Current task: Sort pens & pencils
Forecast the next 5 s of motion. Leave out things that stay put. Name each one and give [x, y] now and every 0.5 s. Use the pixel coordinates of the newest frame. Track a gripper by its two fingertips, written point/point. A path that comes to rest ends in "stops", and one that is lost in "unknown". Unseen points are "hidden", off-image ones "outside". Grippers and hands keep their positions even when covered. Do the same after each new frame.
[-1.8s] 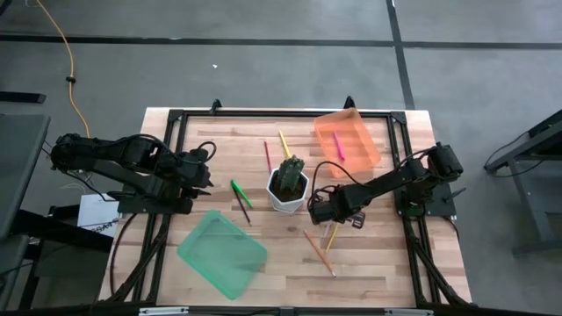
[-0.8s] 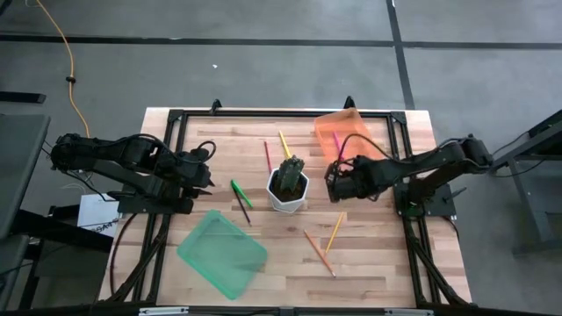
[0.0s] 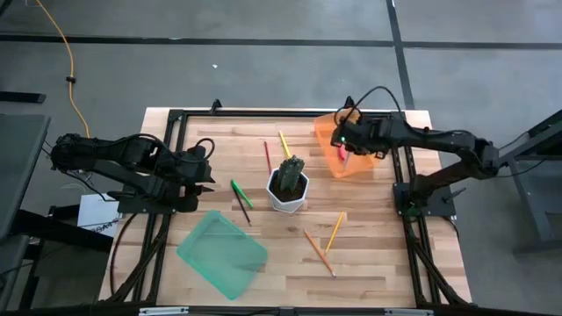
robot's left gripper: [215, 183]/[214, 190] [215, 182]/[214, 189] [215, 180]/[215, 187] [215, 179]/[215, 185] [215, 176]/[215, 182] [230, 180]/[230, 187] [235, 188]/[234, 195] [230, 165]/[231, 171] [228, 159]/[230, 163] stops
robot's right gripper: [350, 145]/[351, 145] [352, 137]/[352, 137] [342, 141]/[342, 141] [340, 137]/[345, 138] [336, 133]/[340, 133] [326, 113]/[329, 114] [320, 108]/[323, 109] [314, 117]/[317, 117] [312, 126]/[315, 126] [302, 124]/[306, 123] [290, 128]/[294, 127]

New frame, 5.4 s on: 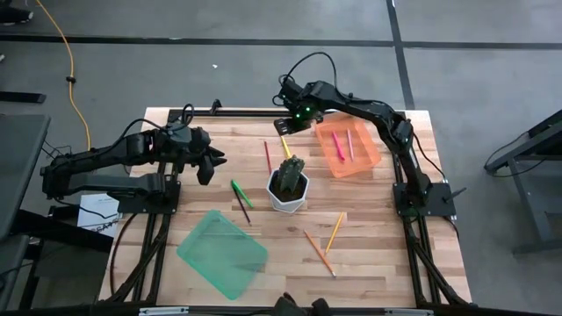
robot's right gripper: [289, 134]/[293, 132] [285, 143]/[289, 142] [280, 146]/[285, 144] [284, 150]/[289, 149] [285, 152]/[290, 150] [286, 154]/[291, 152] [285, 156]/[290, 154] [289, 157]/[294, 155] [287, 155]/[292, 153] [291, 153]/[296, 151] [293, 151]/[296, 150]

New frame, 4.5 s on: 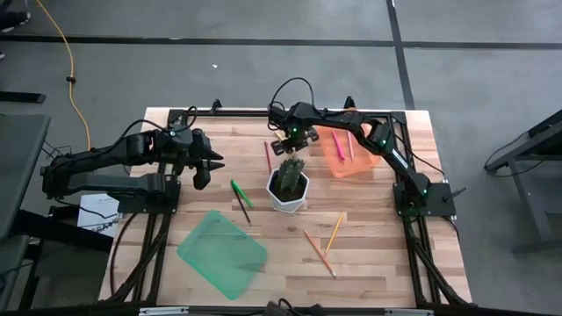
robot's right gripper: [291, 153]/[296, 151] [293, 151]/[296, 150] [292, 150]/[294, 149] [286, 146]/[288, 145] [287, 137]/[290, 136] [292, 137]/[294, 136] [288, 139]/[290, 138] [285, 144]/[287, 143] [285, 147]/[288, 147] stops

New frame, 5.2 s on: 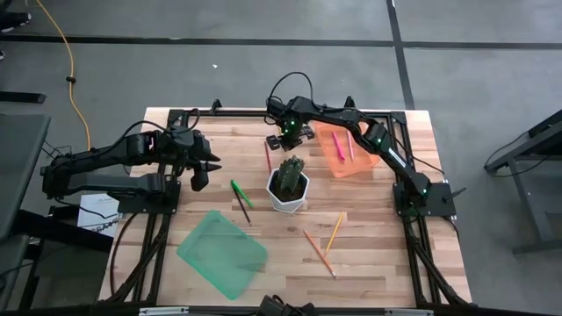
robot's left gripper: [220, 161]/[221, 167] [219, 161]/[220, 167] [219, 162]/[221, 168] [220, 162]/[221, 167] [229, 165]/[230, 171] [243, 172]/[243, 178] stops
robot's right gripper: [285, 151]/[288, 150] [281, 149]/[286, 148] [277, 142]/[282, 141] [282, 144]/[287, 142] [280, 144]/[285, 143] [280, 144]/[285, 143] [280, 145]/[285, 144] [271, 150]/[276, 149] [259, 145]/[263, 145] [261, 142]/[265, 141] [255, 137]/[258, 136]

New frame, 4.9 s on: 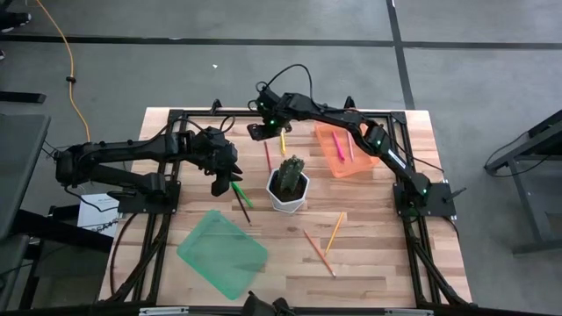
robot's right gripper: [257, 139]/[261, 139] [248, 130]/[252, 130] [248, 131]/[251, 130] [271, 137]/[276, 136] [277, 142]/[282, 141] [278, 137]/[283, 136] [281, 138]/[285, 137] [282, 137]/[286, 136] [280, 138]/[285, 137] [277, 139]/[281, 138] [269, 138]/[273, 138]

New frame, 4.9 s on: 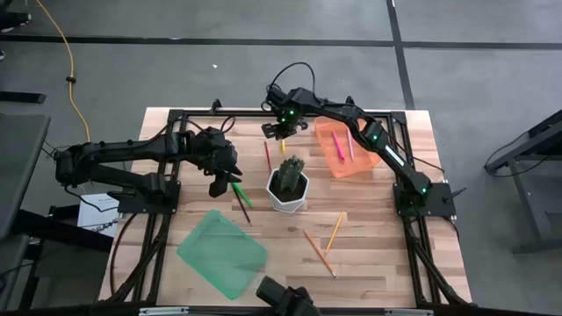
robot's left gripper: [242, 175]/[241, 181] [241, 176]/[240, 182] [238, 178]/[237, 183] [238, 177]/[238, 183] [243, 175]/[242, 181] [253, 162]/[254, 167] [271, 131]/[273, 135] [270, 134]/[272, 138] [270, 124]/[270, 125] [276, 128]/[276, 128] [277, 129]/[277, 129]
robot's right gripper: [276, 140]/[281, 139] [269, 140]/[273, 139] [260, 151]/[263, 150] [270, 149]/[274, 146] [290, 99]/[294, 98] [305, 75]/[309, 73] [315, 85]/[319, 82] [324, 76]/[328, 73] [325, 72]/[329, 70] [324, 72]/[328, 68] [320, 73]/[323, 71]

